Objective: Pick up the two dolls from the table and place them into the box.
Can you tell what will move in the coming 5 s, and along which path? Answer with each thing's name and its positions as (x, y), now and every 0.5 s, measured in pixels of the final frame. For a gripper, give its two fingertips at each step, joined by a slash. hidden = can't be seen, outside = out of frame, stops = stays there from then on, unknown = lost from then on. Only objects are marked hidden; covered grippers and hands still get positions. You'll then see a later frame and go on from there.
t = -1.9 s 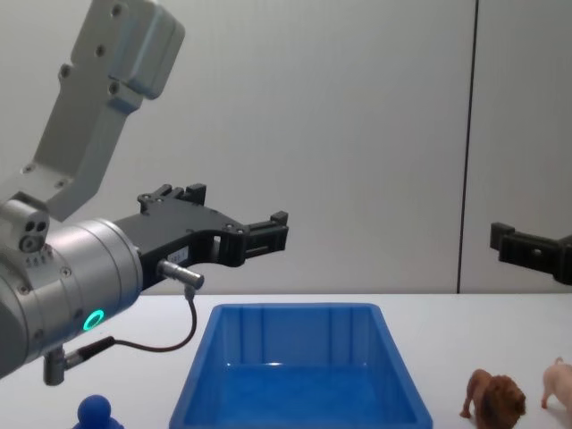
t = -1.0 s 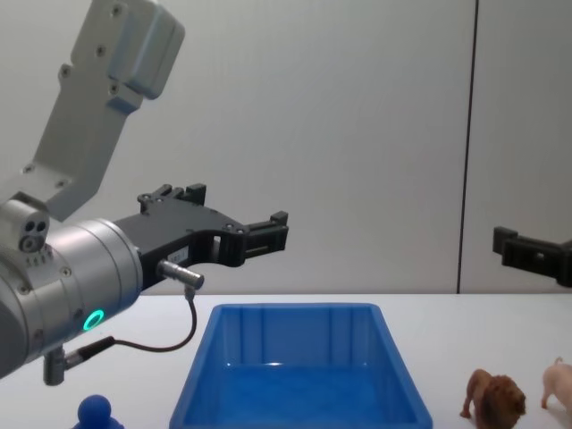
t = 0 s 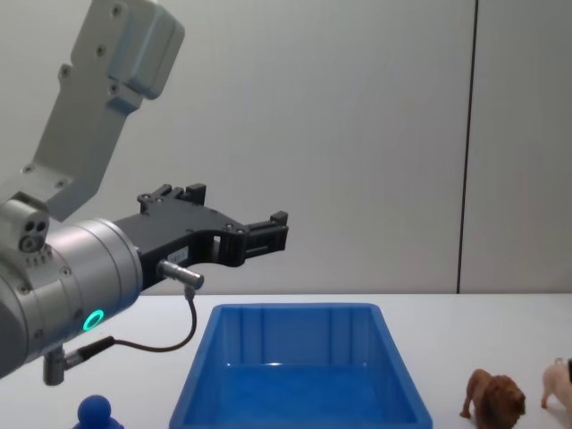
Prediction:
pink toy pig: (567, 388) (567, 388) (567, 388) (554, 347) (503, 269) (403, 245) (355, 309) (307, 373) (288, 399) stops
right gripper: (570, 372)/(570, 349) (568, 390)/(570, 372) (563, 408)/(570, 396) (558, 363)/(570, 351) (504, 284)/(541, 275) (406, 260)/(442, 250) (397, 274)/(445, 259) (388, 288)/(447, 267) (414, 319)/(479, 296) (447, 371)/(514, 347) (472, 405)/(524, 384)

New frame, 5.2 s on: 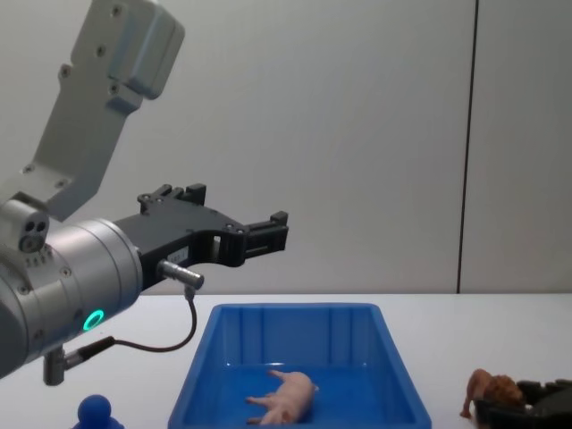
brown toy lion: (494, 400) (481, 343) (439, 279) (349, 337) (298, 425) (305, 425) stops
left gripper: (197, 195)/(280, 225) (197, 195)/(280, 225) (197, 195)/(280, 225) (197, 195)/(280, 225) (197, 195)/(280, 225) (196, 196)/(279, 226) (173, 209)/(256, 241) (117, 240)/(202, 276) (69, 305)/(156, 339) (61, 360)/(146, 391) (61, 404)/(144, 427)
right gripper: (483, 412)/(525, 393) (474, 353)/(514, 336) (437, 288)/(475, 272) (357, 266)/(406, 247) (329, 275)/(393, 253) (386, 283)/(452, 261) (433, 296)/(499, 273) (450, 300)/(517, 278) (455, 301)/(520, 279) stops

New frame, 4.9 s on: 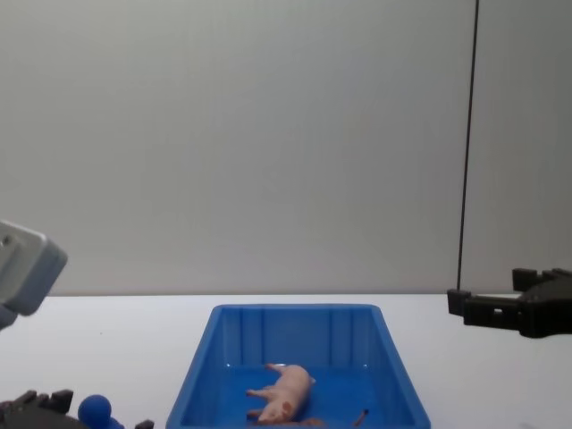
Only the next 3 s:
blue round-headed doll: (97, 421) (97, 421) (97, 421) (113, 375) (144, 324) (224, 288) (275, 386)
left gripper: (62, 401)/(145, 427) (57, 416)/(141, 427) (74, 413)/(130, 427) (92, 368)/(142, 384) (124, 317)/(169, 334) (207, 249)/(258, 273) (263, 221)/(333, 258)

